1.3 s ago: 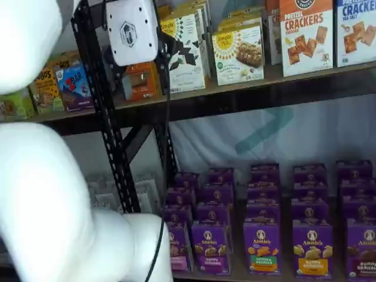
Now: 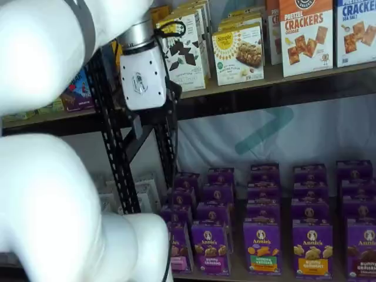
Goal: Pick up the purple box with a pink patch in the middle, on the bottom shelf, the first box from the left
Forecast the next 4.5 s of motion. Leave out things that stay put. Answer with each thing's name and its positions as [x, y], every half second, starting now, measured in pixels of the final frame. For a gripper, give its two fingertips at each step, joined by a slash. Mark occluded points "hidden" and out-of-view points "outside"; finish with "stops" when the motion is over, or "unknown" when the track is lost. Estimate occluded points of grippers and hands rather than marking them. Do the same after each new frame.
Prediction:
gripper: [140, 134]/[171, 131] [146, 156]/[176, 155] [149, 180]/[177, 179] [152, 203]/[179, 202] [154, 226]/[179, 225] [155, 243]/[180, 244] [154, 256]/[178, 258] [155, 250]/[178, 254] [158, 243]/[180, 245] [159, 234]/[180, 235]

